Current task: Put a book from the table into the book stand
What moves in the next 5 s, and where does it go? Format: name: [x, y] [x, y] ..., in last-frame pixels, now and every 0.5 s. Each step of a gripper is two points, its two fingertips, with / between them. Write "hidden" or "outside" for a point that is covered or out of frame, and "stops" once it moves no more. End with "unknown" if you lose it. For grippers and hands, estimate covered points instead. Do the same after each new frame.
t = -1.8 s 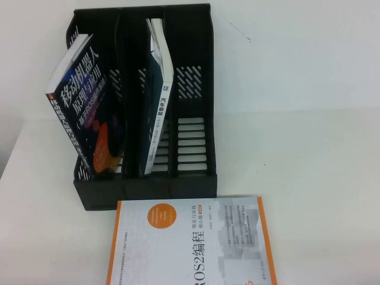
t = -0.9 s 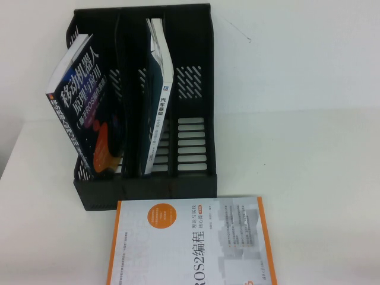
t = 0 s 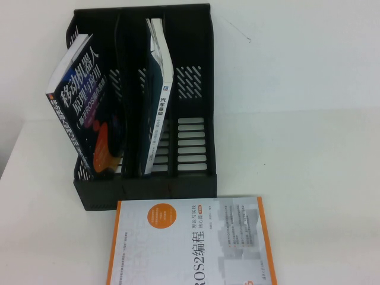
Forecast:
white and orange ROS2 book: [191, 252] [191, 252] [191, 252] [191, 252] [191, 252] [191, 252] [182, 252] [171, 253] [161, 253] [155, 254] [155, 254]
robot's left gripper: outside outside outside [58, 238]/[58, 238] [82, 223]/[82, 223] [85, 231]/[85, 231] [84, 233]/[84, 233] [81, 231]/[81, 231] [67, 227]/[67, 227] [40, 227]/[40, 227] [61, 238]/[69, 222]
robot's right gripper: outside outside outside outside [301, 245]/[301, 245] [279, 257]/[279, 257] [257, 247]/[258, 247] [253, 250]/[253, 250] [240, 250]/[240, 249] [237, 248]/[237, 248] [237, 248]/[237, 248]

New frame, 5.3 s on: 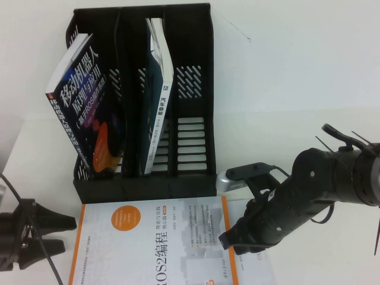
white and orange ROS2 book: [155, 254] [153, 253] [150, 252] [139, 245] [110, 206] [76, 109] [26, 92] [13, 99] [18, 98] [47, 84] [77, 74]
white and teal automotive book: [157, 96] [157, 96] [157, 96] [157, 96] [157, 96] [157, 96] [155, 96] [142, 97] [134, 97] stops
robot's left gripper: [65, 245]/[75, 225] [88, 248]/[96, 230] [97, 238]/[98, 234] [88, 228]/[91, 224] [60, 183]/[64, 180] outside outside outside outside outside outside
robot's right gripper: [237, 248]/[237, 248] [233, 246]/[233, 246] [232, 246]/[232, 246] [257, 228]/[257, 228] [283, 207]/[283, 207] [260, 146]/[260, 146] [203, 88]/[203, 88] [155, 90]/[155, 90] [126, 82]/[126, 82] [160, 39]/[160, 39] outside

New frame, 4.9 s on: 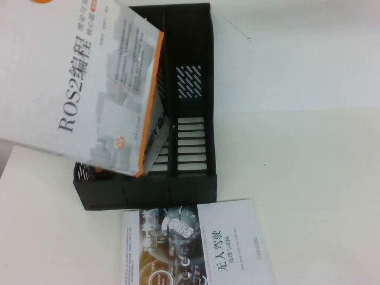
white and orange ROS2 book: [70, 72] [107, 81] [143, 89] [168, 95] [176, 96] [182, 94] stops
robot's left gripper: outside outside [136, 20]/[143, 17] [146, 42]/[152, 40] [141, 33]/[163, 27] outside [50, 24]/[50, 24] [50, 141]/[50, 141] [46, 127]/[46, 127] [46, 127]/[46, 127] outside
robot's right gripper: outside outside [367, 4]/[367, 4] [359, 5]/[359, 5] [350, 9]/[350, 9] outside outside outside outside outside outside

